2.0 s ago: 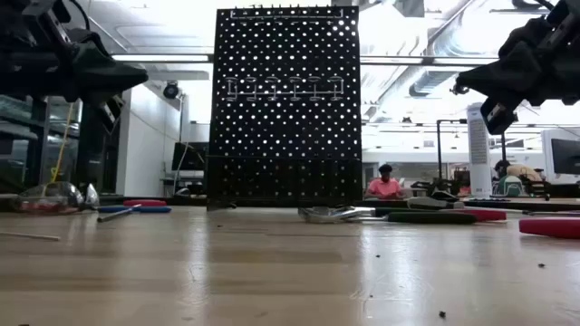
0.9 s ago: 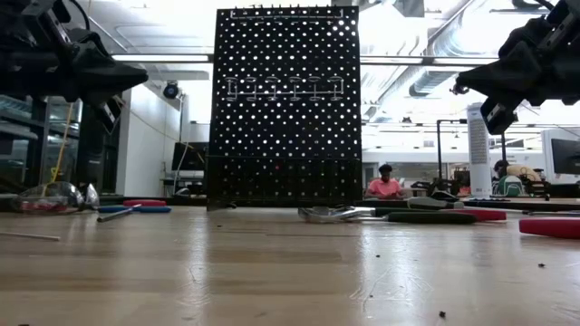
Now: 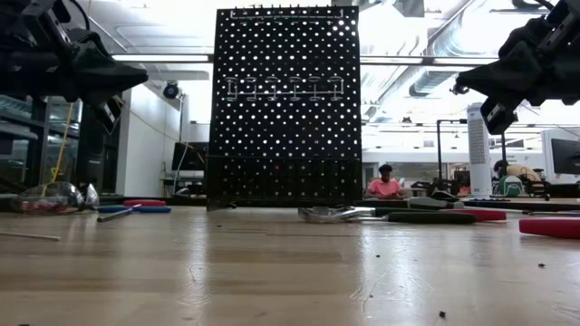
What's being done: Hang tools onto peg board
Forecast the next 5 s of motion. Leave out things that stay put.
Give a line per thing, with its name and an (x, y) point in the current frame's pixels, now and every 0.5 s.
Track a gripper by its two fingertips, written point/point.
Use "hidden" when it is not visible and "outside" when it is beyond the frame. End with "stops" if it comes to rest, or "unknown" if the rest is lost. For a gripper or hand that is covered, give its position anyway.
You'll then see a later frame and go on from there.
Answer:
red T-handle hex key: (469, 215) (469, 215) (469, 215) (469, 215) (469, 215) (469, 215) (469, 215) (469, 215) (464, 197) (450, 154) (437, 111)
robot's left gripper: (144, 67)/(144, 67) (144, 67)/(144, 67) (144, 67)/(144, 67) (144, 67)/(144, 67) (144, 68)/(144, 68) (144, 67)/(144, 67) (150, 71)/(150, 71) (150, 81)/(150, 68) (147, 57)/(144, 40) (142, 18)/outside (182, 14)/outside
robot's right gripper: (456, 82)/(456, 82) (456, 82)/(456, 82) (456, 82)/(456, 82) (446, 73)/(446, 73) outside (338, 23)/(338, 23) (436, 156)/(460, 161) (446, 215)/(478, 212) (464, 238)/(467, 237) (474, 204)/(474, 204) (435, 122)/(435, 122)

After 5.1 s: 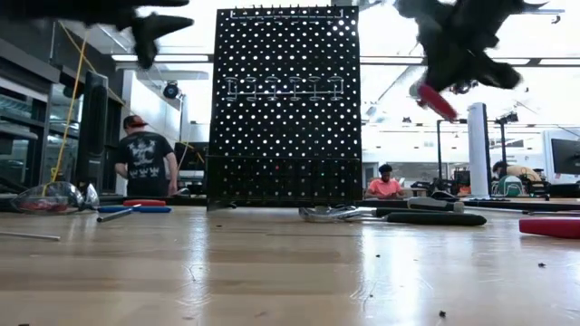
red T-handle hex key: (434, 102) (343, 9) hidden hidden hidden hidden hidden hidden hidden hidden hidden
robot's left gripper: (204, 8)/outside outside outside outside outside outside outside outside outside outside outside
robot's right gripper: (406, 96)/(406, 96) outside outside outside outside outside outside outside outside outside outside

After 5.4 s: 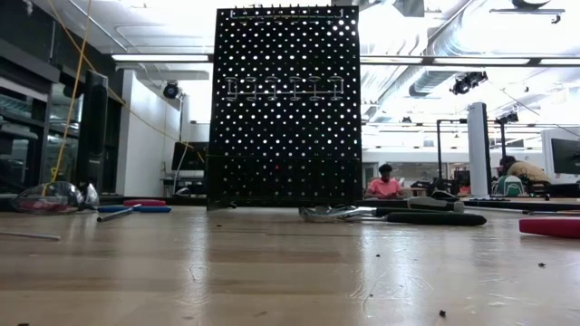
red T-handle hex key: hidden hidden hidden (317, 17) (310, 23) (302, 29) (265, 29) (209, 25) (226, 32) (231, 30) (233, 39)
robot's left gripper: outside outside outside (306, 19)/outside (313, 7)/outside (298, 23)/(298, 23) (251, 22)/(251, 22) (216, 27)/(216, 27) (226, 29)/(226, 29) (233, 26)/(233, 26) (237, 40)/(237, 40)
robot's right gripper: outside outside (338, 2)/(340, 7) (317, 4)/(318, 9) (318, 3)/(319, 8) outside/(316, 9) outside outside outside stops

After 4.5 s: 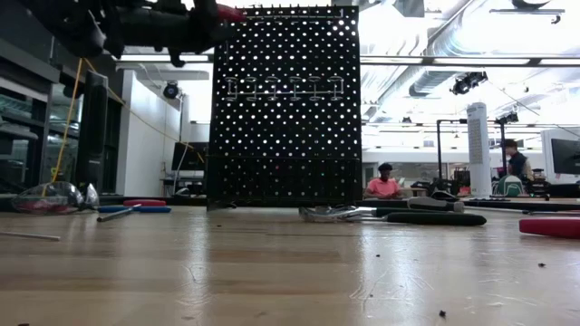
red T-handle hex key: (231, 30) (233, 39) (231, 49) (232, 66) (230, 85) stops
red T-handle hex key: (22, 235) (22, 235) (22, 235) (22, 235) (22, 235) (22, 235) (22, 235) (22, 235) (22, 235) (14, 234) (21, 215)
robot's left gripper: (233, 26)/(233, 26) (237, 40)/(237, 40) (235, 42)/(235, 42) (238, 53)/(239, 53) (235, 57)/(244, 52) (213, 40)/(224, 34) (174, 78)/(176, 52) outside outside outside outside

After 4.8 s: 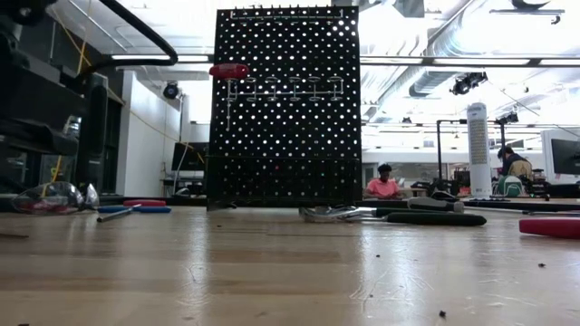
red T-handle hex key: (7, 235) (41, 184) (140, 230) (133, 233) (129, 232) (125, 232) (134, 219) (150, 191) (139, 209) (126, 227) (122, 228)
robot's left gripper: outside (55, 94)/(55, 94) (126, 65)/(126, 64) (159, 124)/(170, 88) (66, 175)/(108, 143) (74, 250)/(104, 256) (132, 237)/(132, 237) (155, 156)/(155, 156) (188, 41)/(188, 41) (117, 150)/(109, 149) (126, 185)/(88, 186)
robot's right gripper: outside outside outside (374, 8)/(383, 24) (383, 19)/(389, 30) (379, 16)/(387, 29) outside/(391, 15) outside outside outside/(329, 15) outside/(388, 18)

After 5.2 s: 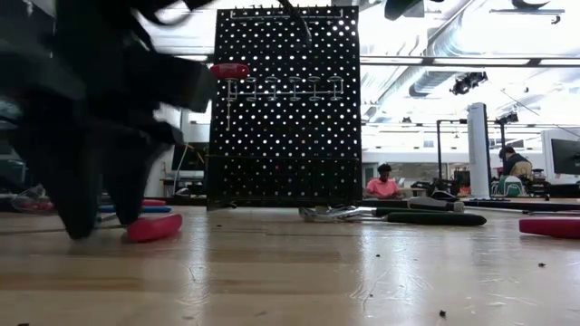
red T-handle hex key: (122, 228) (144, 230) (196, 142) (249, 47) hidden hidden (251, 1) (251, 9) (255, 15) (255, 25) (253, 36)
robot's left gripper: (134, 215)/(98, 220) (136, 257)/(133, 258) (181, 191)/(181, 191) outside outside outside outside outside (255, 9)/(255, 9) (255, 30)/(255, 30) (252, 41)/(252, 41)
robot's right gripper: outside/(391, 15) outside/(428, 8) outside outside outside outside outside outside stops

